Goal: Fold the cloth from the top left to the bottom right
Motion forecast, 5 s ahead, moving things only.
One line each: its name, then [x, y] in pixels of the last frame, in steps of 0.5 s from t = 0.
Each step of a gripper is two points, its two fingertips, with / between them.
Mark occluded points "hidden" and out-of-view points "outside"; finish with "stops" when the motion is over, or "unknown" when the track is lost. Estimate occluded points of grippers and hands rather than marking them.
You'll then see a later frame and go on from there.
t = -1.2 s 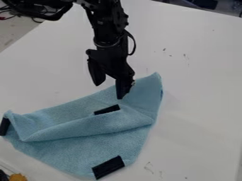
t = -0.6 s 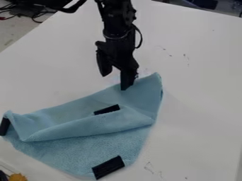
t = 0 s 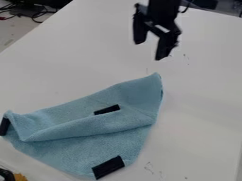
light blue cloth with black tabs: [91, 127] [91, 127] [91, 127] [90, 128] [92, 124] [95, 121] [93, 123] [86, 129] [85, 131] [84, 130] [83, 128]
black robot gripper: [138, 43]/[158, 60] [159, 53]/[179, 69] [154, 67]/[173, 80] [146, 83]/[165, 96] [151, 80]/[160, 86] [151, 73]/[156, 76] [138, 82]/[143, 85] [115, 113]/[120, 116] [105, 136]/[113, 140] [94, 133]/[119, 142] [98, 107]/[124, 120]

